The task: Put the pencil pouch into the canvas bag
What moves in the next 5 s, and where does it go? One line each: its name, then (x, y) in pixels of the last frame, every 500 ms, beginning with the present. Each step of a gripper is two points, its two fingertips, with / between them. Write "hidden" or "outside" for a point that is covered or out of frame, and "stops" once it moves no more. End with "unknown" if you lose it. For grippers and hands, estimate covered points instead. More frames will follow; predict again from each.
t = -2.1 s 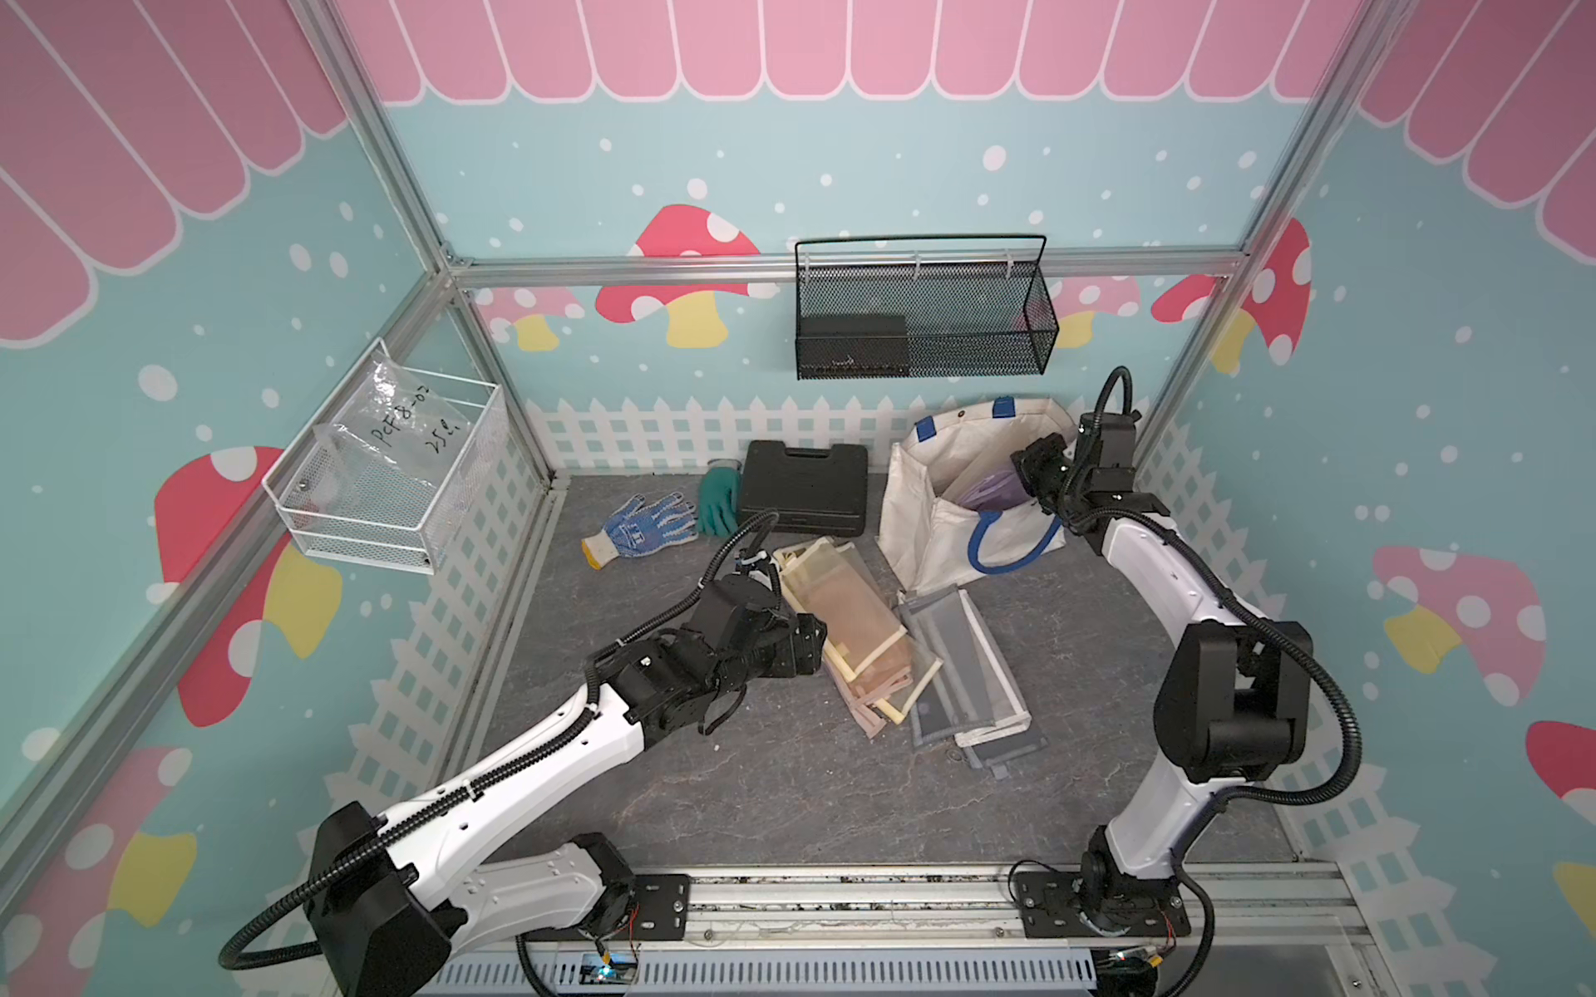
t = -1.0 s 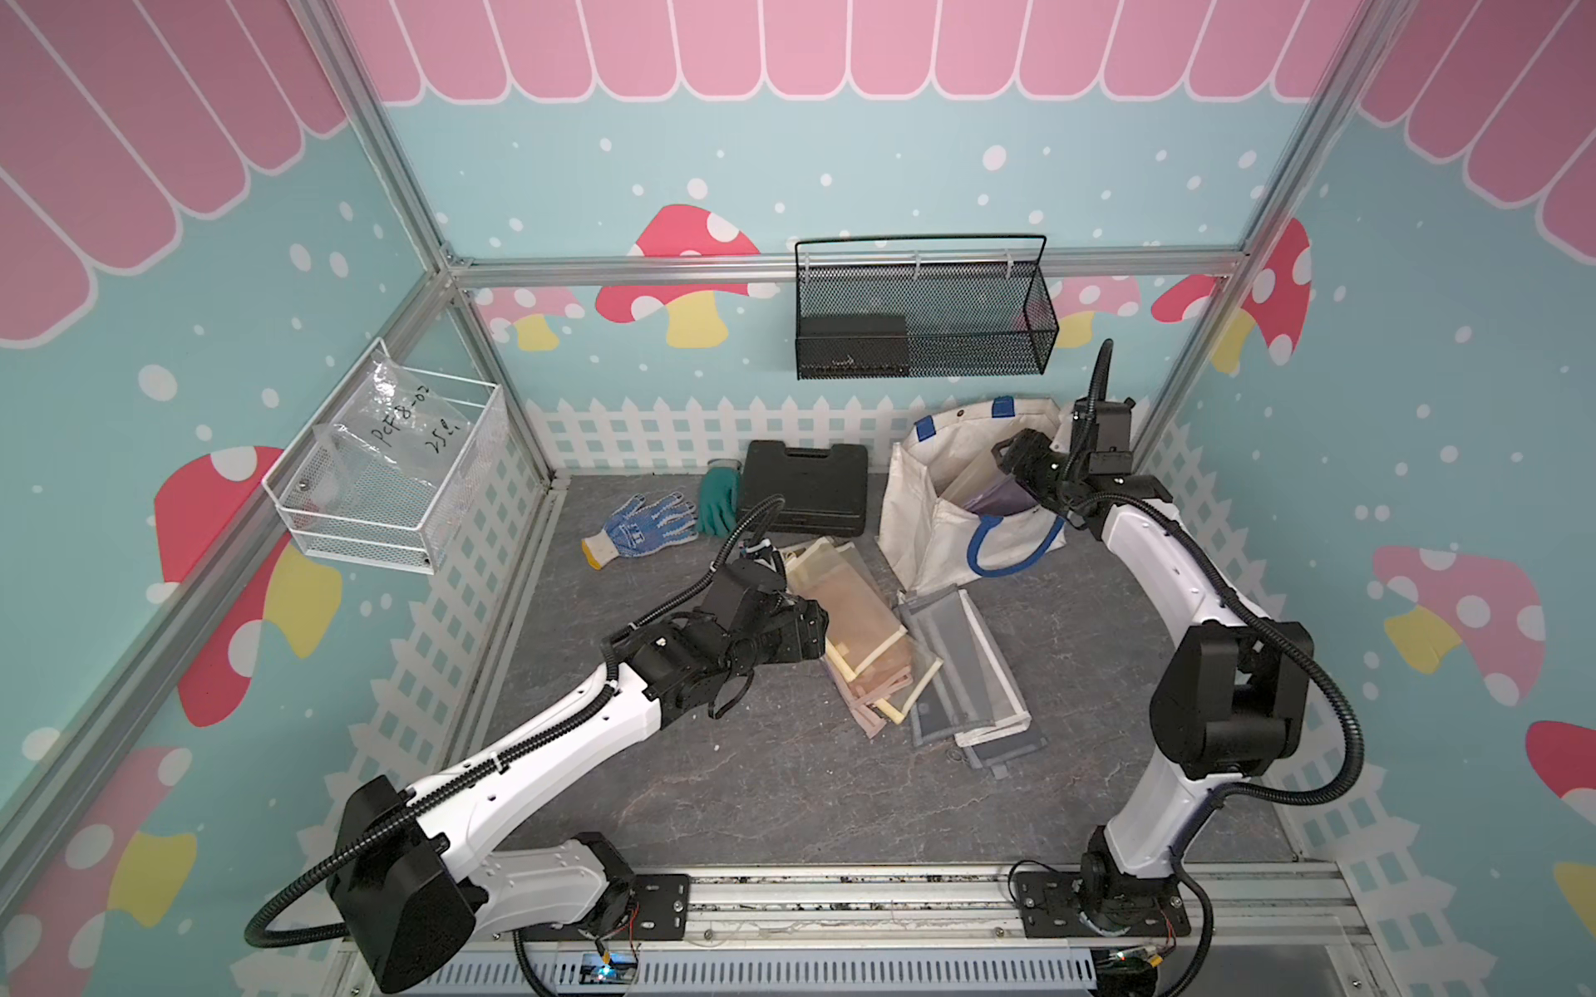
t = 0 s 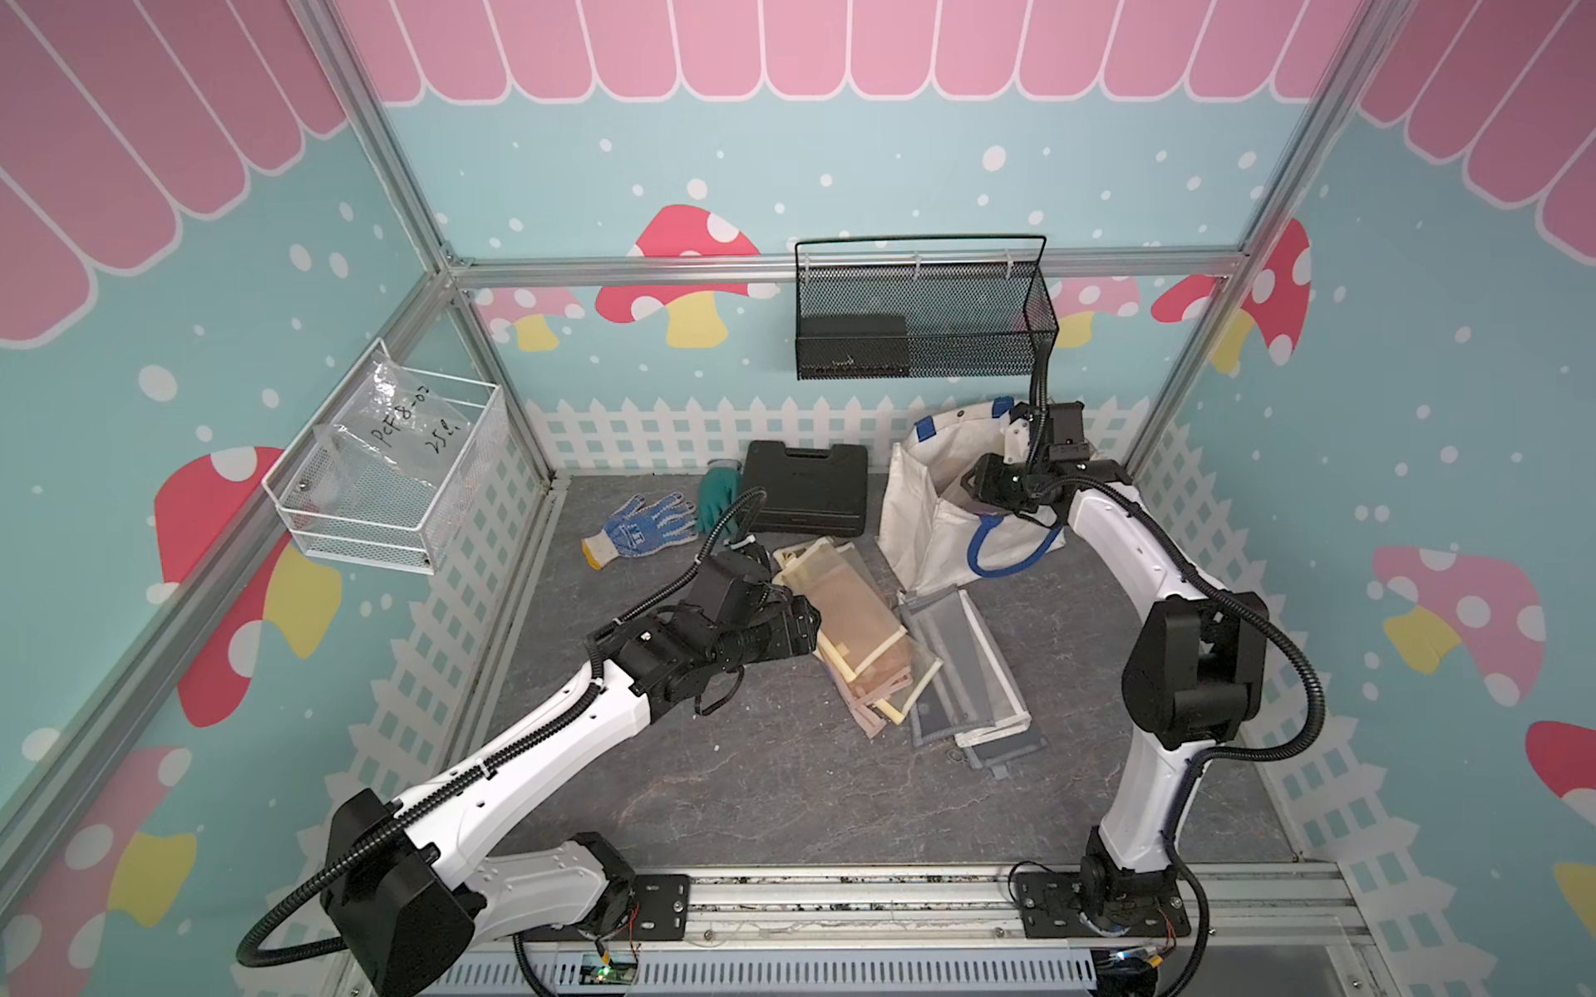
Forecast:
small cream mesh pouch: (843, 613) (843, 613) (843, 613) (843, 613) (843, 613) (839, 615) (836, 608) (847, 560) (927, 492) (1023, 461) (1011, 461)
robot's left gripper: (764, 626)/(818, 617) (748, 635)/(802, 624) (741, 663)/(793, 648) (753, 685)/(797, 665) (788, 659)/(826, 638) (807, 652)/(835, 635) (819, 646)/(821, 644) (780, 644)/(821, 626) (747, 651)/(794, 638) (749, 641)/(797, 632) (740, 639)/(789, 629)
robot's right gripper: (963, 480)/(981, 485) (914, 467)/(955, 460) (845, 607)/(884, 590) (829, 609)/(861, 597) (848, 598)/(873, 590) (855, 621)/(878, 614) (868, 625)/(869, 624) (865, 586)/(865, 586) (940, 508)/(941, 508) (1043, 465)/(1044, 466) (1031, 457)/(1031, 458)

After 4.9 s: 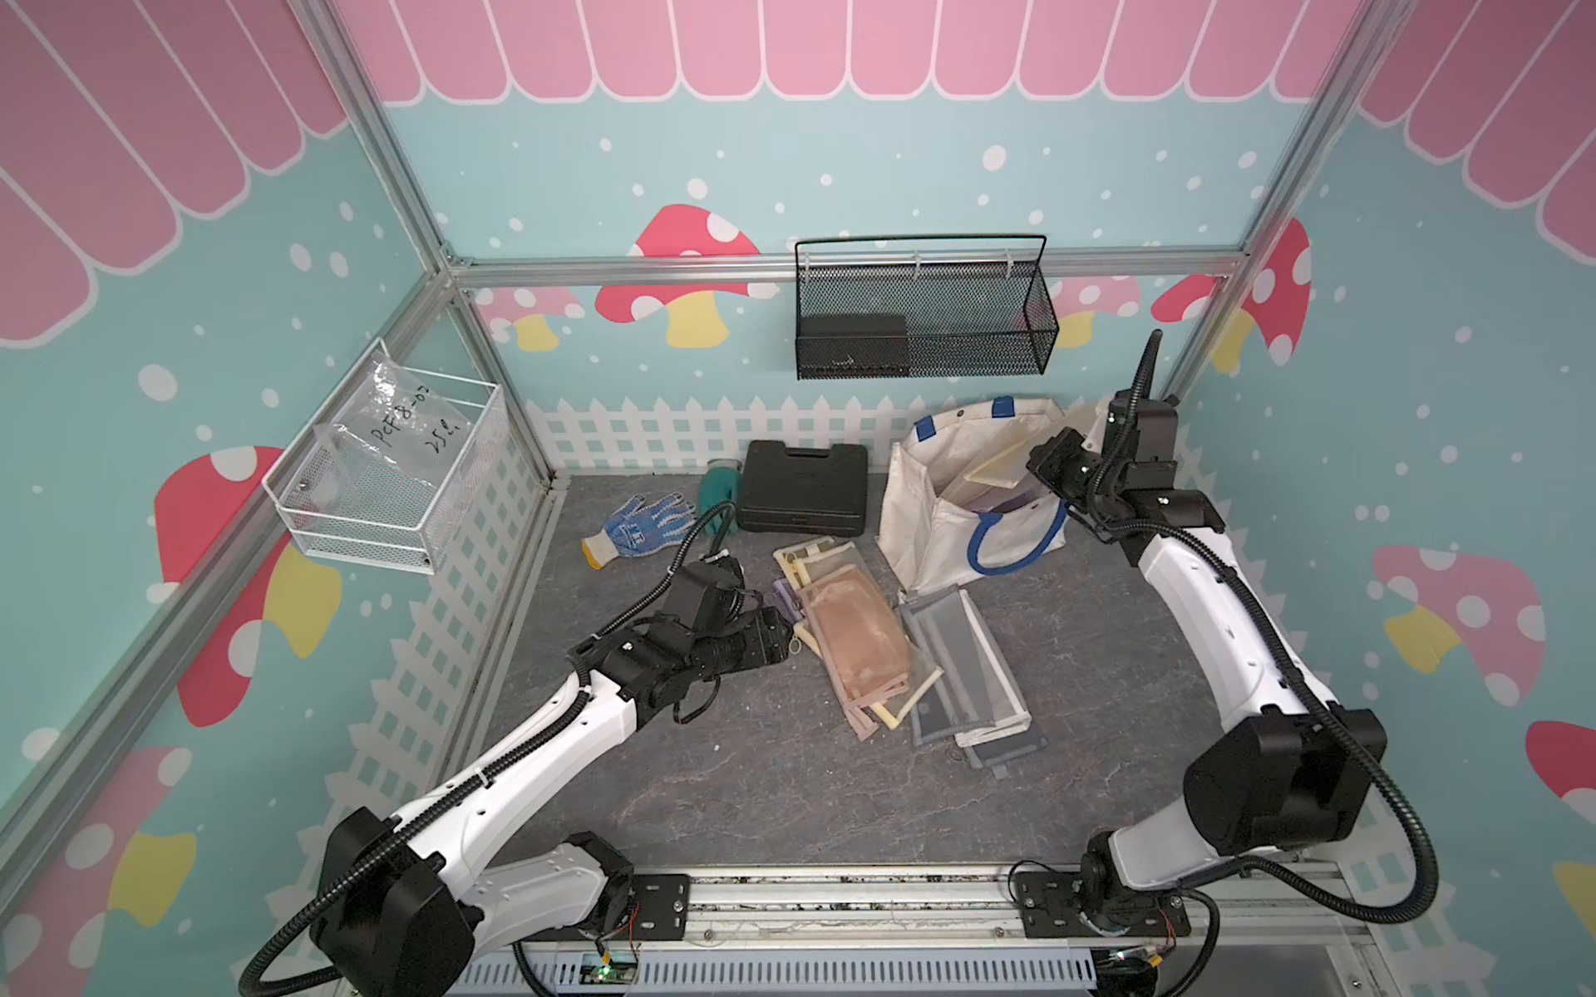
pink mesh pouch: (860, 648) (860, 648) (860, 648) (860, 648) (860, 648) (860, 648) (859, 647) (853, 645) (848, 643) (857, 576) (1021, 441)
robot's left gripper: (742, 639)/(790, 629) (738, 638)/(787, 628) (737, 638)/(786, 628) (734, 642)/(783, 631) (752, 655)/(799, 642) (775, 672)/(814, 655) (798, 664)/(831, 648) (818, 652)/(829, 646) (818, 652)/(818, 651) (789, 646)/(811, 637) (771, 639)/(797, 633)
robot's right gripper: (1035, 452)/(1035, 452) (1029, 464)/(1030, 464) (1000, 481)/(1007, 487) (998, 457)/(1032, 476) (878, 550)/(914, 541) (859, 623)/(892, 614) (863, 629)/(896, 622) (863, 618)/(880, 614) (839, 631)/(852, 628) (854, 569)/(855, 569) (1021, 434)/(1022, 434)

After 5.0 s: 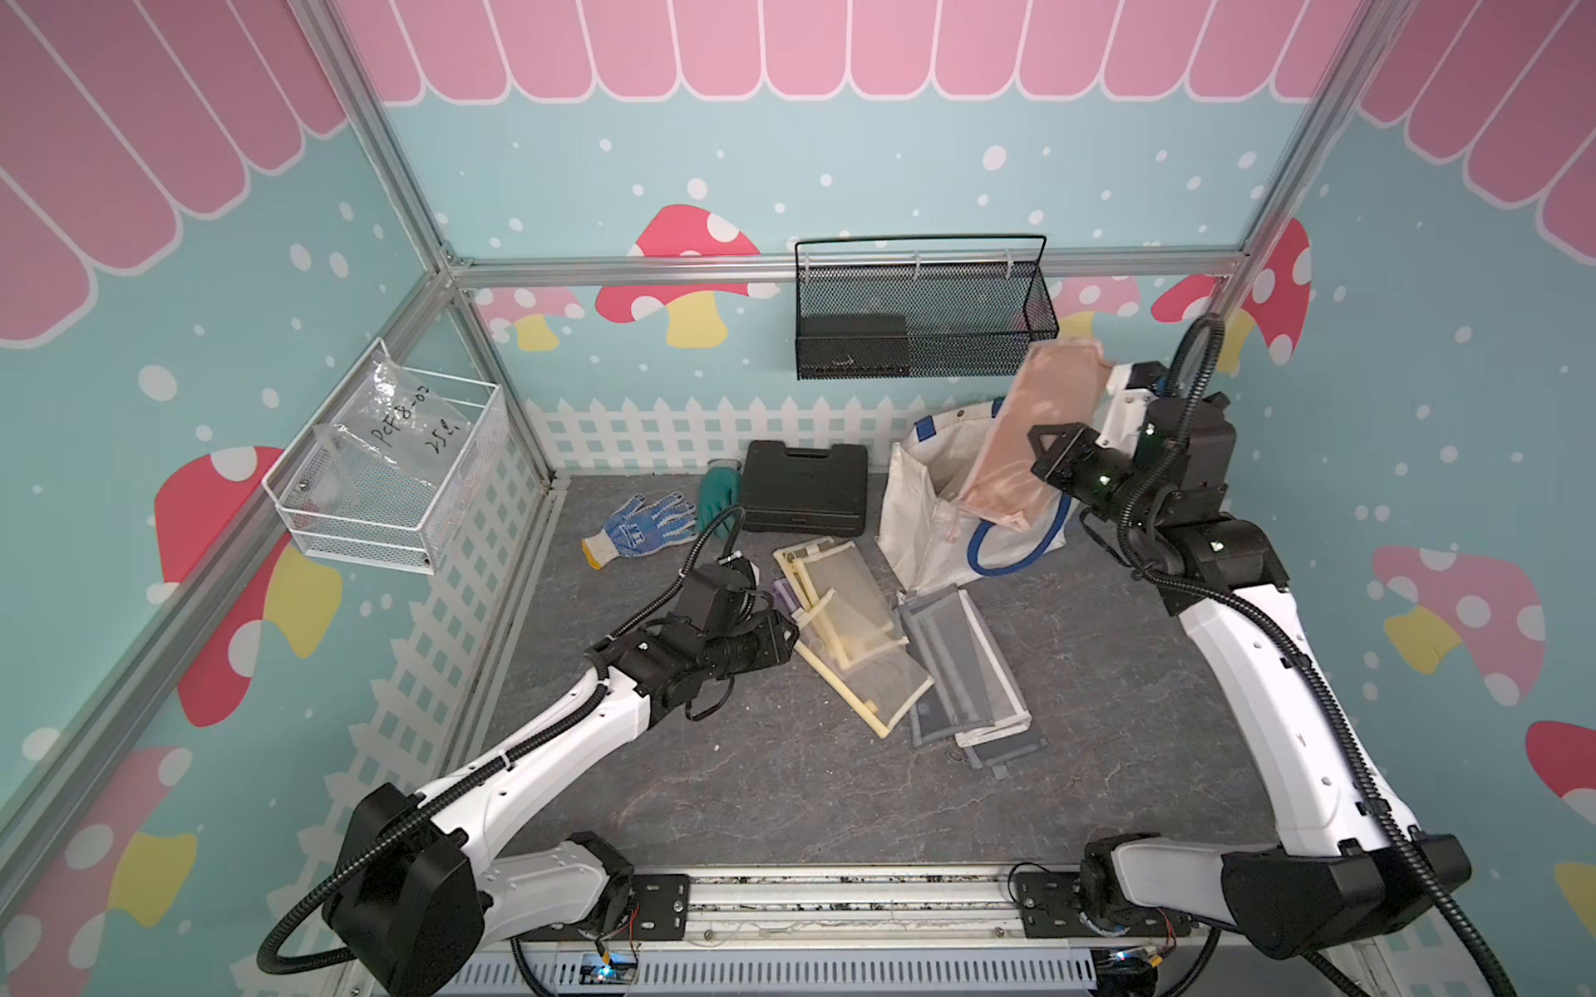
pink mesh pouch: (1032, 431) (1062, 444) (1023, 473) (1000, 489) stops
large yellow-edged mesh pouch: (858, 663) (858, 663) (858, 663) (858, 663) (858, 663) (858, 663) (858, 663) (858, 663) (853, 668) (854, 663) (869, 604)
robot's left gripper: (770, 638)/(797, 632) (764, 638)/(792, 633) (754, 638)/(783, 633) (744, 640)/(774, 635) (742, 640)/(771, 634) (738, 647)/(777, 641) (767, 681)/(808, 668) (790, 688)/(825, 671) (810, 681)/(838, 664) (822, 683)/(832, 677) (804, 663)/(819, 656)
robot's right gripper: (1035, 431)/(1037, 432) (1072, 440)/(1073, 441) (1041, 454)/(1042, 455) (1008, 466)/(1011, 470) (992, 456)/(1019, 482) (1004, 420)/(1043, 442) (883, 568)/(923, 557) (865, 647)/(901, 639) (869, 675)/(892, 671) (859, 673)/(866, 672) (863, 628)/(864, 628)

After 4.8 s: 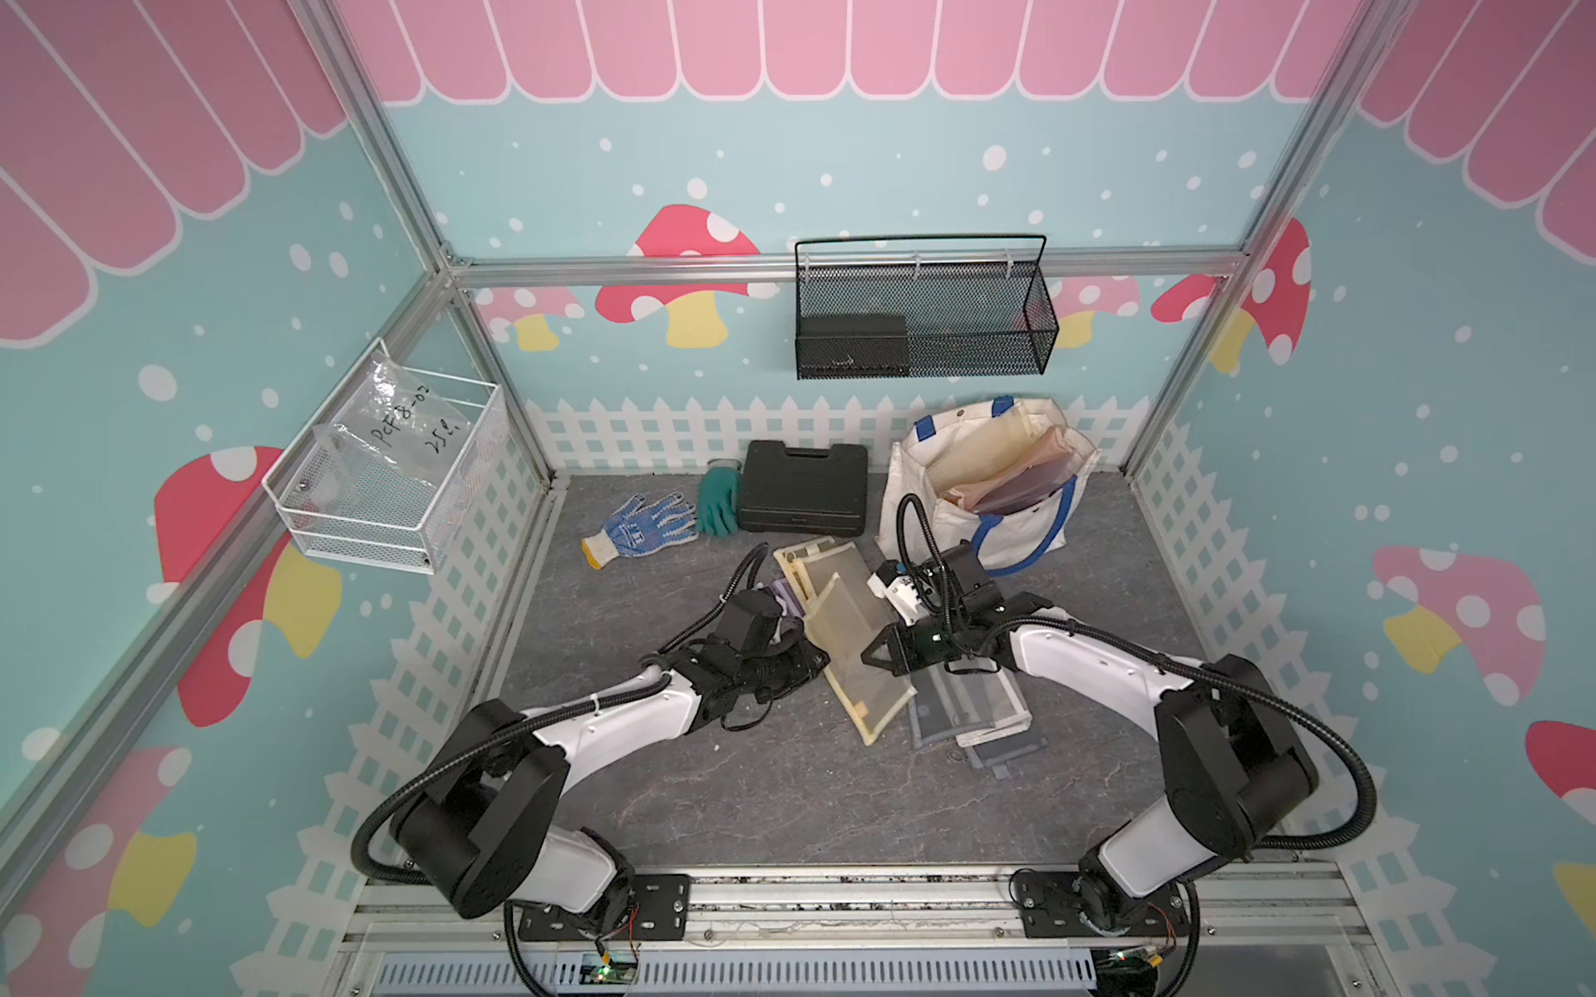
large yellow-edged mesh pouch: (855, 661) (889, 520) (944, 460) (1014, 455) (999, 458) (988, 467) stops
robot's left gripper: (817, 666)/(828, 659) (779, 653)/(805, 644) (766, 648)/(798, 641) (762, 650)/(794, 644) (760, 649)/(793, 644) (755, 649)/(789, 643) (753, 640)/(787, 635) (753, 637)/(786, 631) (747, 638)/(781, 632) (756, 652)/(793, 640) (756, 662)/(790, 647)
robot's right gripper: (864, 657)/(864, 657) (878, 554)/(879, 554) (1020, 429)/(1021, 429) (1077, 424)/(1078, 425) (1041, 433)/(1042, 433) (992, 429)/(993, 430) (974, 441)/(974, 441) (957, 456)/(964, 463) (961, 410)/(992, 427) (851, 528)/(887, 522) (827, 603)/(855, 596)

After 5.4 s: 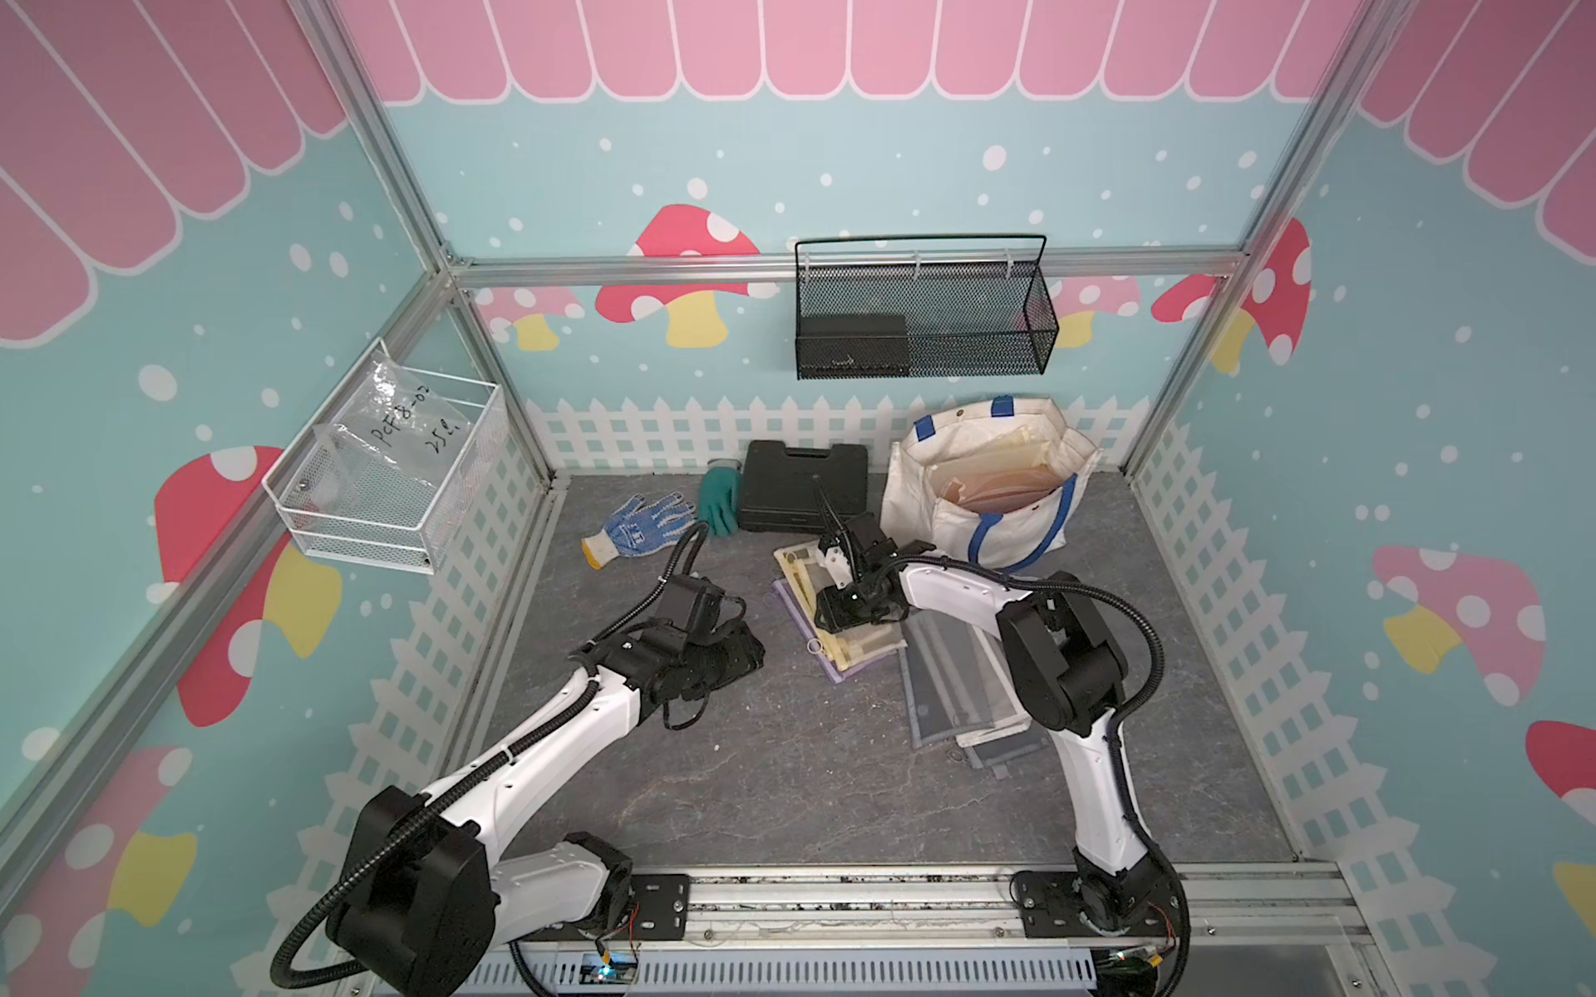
cream mesh pouch: (845, 601) (833, 655) (825, 689) (825, 690) (823, 693) (823, 693) (823, 693) (830, 680) (851, 639) (913, 496) (1009, 452)
yellow-edged mesh pouch: (838, 608) (824, 649) (815, 673) stops
lilac-edged mesh pouch: (835, 618) (815, 666) (802, 695) stops
robot's left gripper: (727, 668)/(761, 650) (725, 673)/(759, 656) (769, 674)/(800, 665) (784, 667)/(812, 660) (796, 677)/(821, 671) (786, 670)/(811, 665) (800, 688)/(823, 684) (803, 695)/(826, 689) (762, 669)/(786, 661) (747, 656)/(778, 648) (749, 650)/(783, 643)
robot's right gripper: (817, 624)/(840, 618) (789, 699)/(810, 693) (833, 678)/(855, 677) (838, 692)/(856, 694) (845, 704)/(861, 708) (847, 706)/(862, 709) (844, 705)/(857, 707) (847, 700)/(847, 700) (859, 648)/(859, 648) (875, 505)/(876, 505) (1017, 437)/(1018, 438)

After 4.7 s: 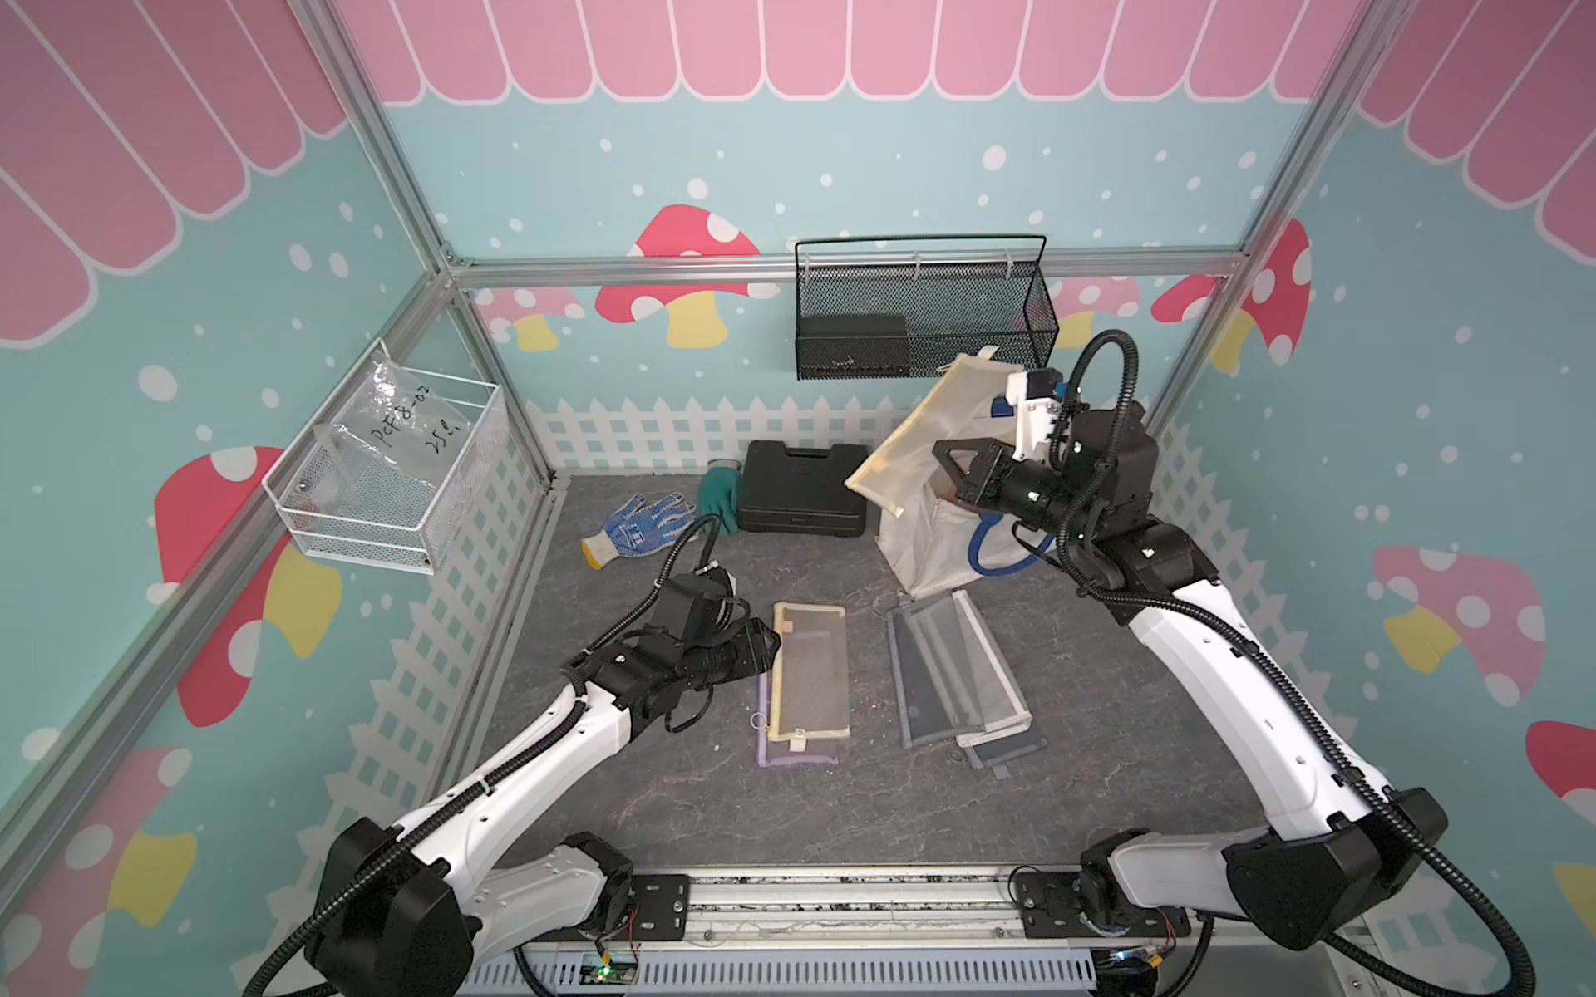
cream mesh pouch: (938, 439) (1026, 458) (1001, 465) (993, 466) stops
robot's right gripper: (938, 446)/(939, 446) (1043, 441)/(1044, 441) (1021, 472)/(1022, 473) (1015, 469)/(1016, 470) (1003, 455)/(1008, 461) (998, 439)/(1003, 444) (989, 440)/(991, 441) (990, 446)/(994, 450) (997, 443)/(1001, 448) (992, 442)/(995, 446) (977, 446)/(984, 455)

